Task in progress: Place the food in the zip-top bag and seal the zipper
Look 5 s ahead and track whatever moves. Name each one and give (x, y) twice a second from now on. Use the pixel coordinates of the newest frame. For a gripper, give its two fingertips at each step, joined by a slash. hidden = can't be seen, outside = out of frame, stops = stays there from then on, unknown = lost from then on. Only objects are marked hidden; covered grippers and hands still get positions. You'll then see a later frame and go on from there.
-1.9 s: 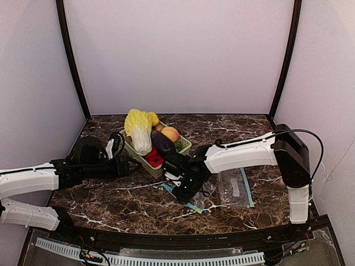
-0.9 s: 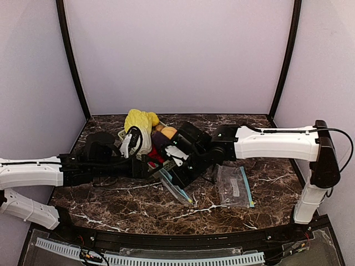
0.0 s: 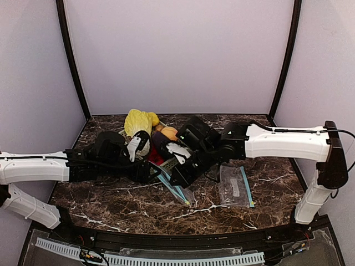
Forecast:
clear zip-top bag with blue zipper: (176, 185) (175, 189) (175, 191) (172, 186) (168, 181) (164, 173) (158, 172) (155, 173) (154, 174) stops
robot's left gripper: (148, 166)/(161, 171) (151, 167)/(158, 173) (155, 173)/(157, 176) (154, 173)/(155, 173) (152, 169)/(152, 169) (149, 170)/(149, 170) (142, 181)/(142, 181) (135, 171)/(148, 177) (133, 165)/(145, 176) (137, 167)/(145, 176) (143, 174)/(143, 175)
robot's right gripper: (171, 183)/(171, 183) (170, 189)/(170, 189) (169, 192)/(169, 192) (176, 183)/(176, 183) (171, 191)/(178, 185) (176, 189)/(180, 186) (172, 173)/(172, 173) (169, 181)/(169, 180) (169, 188)/(169, 188) stops

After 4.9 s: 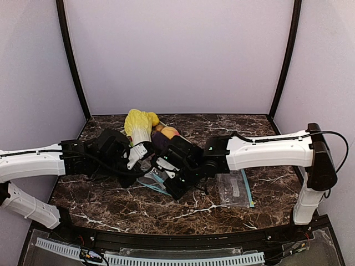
clear zip-top bag with blue zipper: (153, 176) (151, 179) (146, 188) (146, 194) (150, 195) (159, 199) (170, 203) (172, 205) stops
purple eggplant: (164, 144) (164, 144) (164, 144) (164, 145) (165, 144) (175, 137) (174, 172) (164, 182) (156, 192) (159, 192) (164, 195)
robot's left gripper: (142, 173)/(143, 174) (139, 174)/(139, 174) (129, 182)/(129, 182) (131, 193)/(131, 193) (132, 194)/(133, 194) (140, 197)/(140, 197) (154, 201)/(154, 201) (155, 202)/(155, 202) stops
robot's right gripper: (168, 191)/(168, 191) (166, 182)/(179, 172) (166, 154)/(184, 143) (156, 146)/(171, 137) (157, 147)/(169, 140) (164, 133)/(176, 126) (175, 177)/(182, 164) (161, 197)/(166, 180) (159, 202)/(164, 184) (161, 202)/(168, 183) (165, 207)/(171, 189)

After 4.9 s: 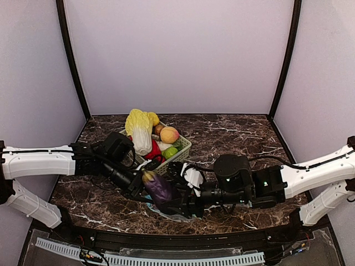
clear zip-top bag with blue zipper: (174, 208) (170, 207) (165, 202) (162, 194) (160, 185) (160, 185) (161, 185) (164, 182) (172, 177) (178, 178) (181, 191)
purple eggplant: (161, 192) (170, 202) (176, 210) (175, 211) (173, 212) (169, 207) (165, 200) (167, 190) (179, 183) (186, 183) (183, 195)
robot's left gripper: (157, 203)/(157, 203) (156, 202)/(157, 202) (150, 197)/(151, 197) (146, 191)/(146, 192) (144, 183)/(144, 183) (147, 185)/(147, 185) (150, 188)/(150, 188) (157, 188)/(157, 188) (167, 188)/(168, 188) (181, 187)/(181, 187) (175, 197)/(175, 197)
robot's right gripper: (163, 204)/(169, 186) (171, 212)/(177, 194) (178, 222)/(185, 205) (177, 222)/(186, 212) (171, 216)/(179, 207) (164, 205)/(175, 202) (158, 196)/(171, 198) (161, 181)/(174, 188) (175, 172)/(187, 181) (188, 169)/(203, 175) (189, 171)/(211, 175)

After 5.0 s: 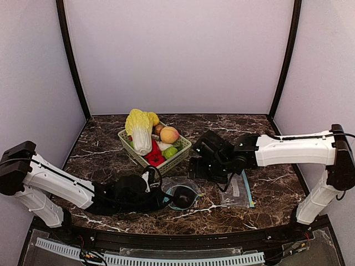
clear zip-top bag with blue zipper: (181, 192) (178, 190) (176, 190) (173, 189) (170, 188) (170, 189) (169, 187) (167, 193) (165, 198) (166, 200) (169, 200)
purple eggplant: (183, 196) (178, 192) (177, 192) (175, 192) (171, 189) (171, 191) (170, 189) (167, 193) (165, 197) (166, 198) (169, 199)
robot's left gripper: (172, 198)/(173, 198) (167, 193)/(167, 192) (166, 194)/(166, 193) (164, 192)/(164, 192) (159, 189)/(160, 189) (160, 192)/(160, 191) (158, 187)/(159, 186) (143, 179)/(160, 180) (150, 187)/(167, 190) (154, 194)/(171, 200) (152, 200)/(170, 208)
robot's right gripper: (188, 172)/(211, 176) (198, 191)/(215, 183) (193, 194)/(203, 185) (191, 192)/(193, 191) (187, 196)/(194, 185) (187, 198)/(192, 187) (185, 193)/(186, 192) (186, 204)/(187, 203) (180, 203)/(181, 202) stops

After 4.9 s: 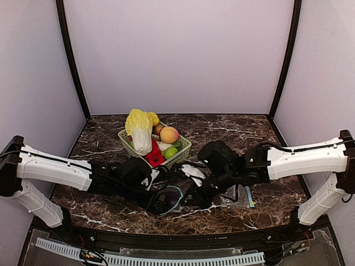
clear zip-top bag with blue zipper: (169, 201) (171, 200) (168, 198) (169, 199) (168, 199) (165, 198) (158, 189) stops
purple eggplant: (169, 199) (169, 200) (168, 199) (168, 199) (168, 199) (164, 199) (156, 189) (152, 189) stops
green pear: (170, 152) (170, 152) (170, 152) (170, 152) (170, 152) (170, 152) (170, 152) (170, 152) (170, 152) (171, 146) (173, 135)
robot's left gripper: (152, 200)/(170, 208) (147, 188)/(166, 195) (140, 192)/(153, 194) (145, 197)/(155, 198) (151, 195)/(153, 195) (148, 191)/(148, 191) (140, 182)/(140, 182) (136, 184)/(137, 184) stops
robot's right gripper: (181, 203)/(182, 202) (185, 204)/(186, 203) (183, 202)/(184, 202) (184, 203)/(184, 202) (186, 205)/(186, 205) (186, 194)/(196, 183) (181, 158)/(197, 149) (167, 147)/(180, 139) (166, 154)/(177, 146) (167, 154)/(176, 148) (169, 131)/(179, 124)

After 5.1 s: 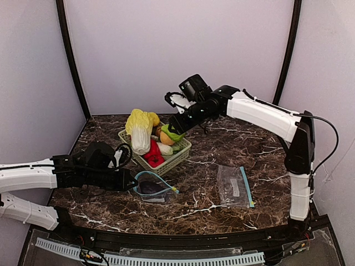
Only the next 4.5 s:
green pear: (174, 132) (173, 156) (148, 177) (150, 183) (149, 183) (151, 184) (153, 184) (154, 184) (152, 180) (155, 184)
robot's right gripper: (170, 130)/(181, 124) (172, 154)/(182, 149) (148, 174)/(157, 168) (149, 182)/(159, 175) (149, 185)/(159, 177) (157, 187)/(167, 179) (153, 188)/(169, 175) (170, 194)/(179, 186) (171, 189)/(172, 188) (170, 186)/(173, 183)

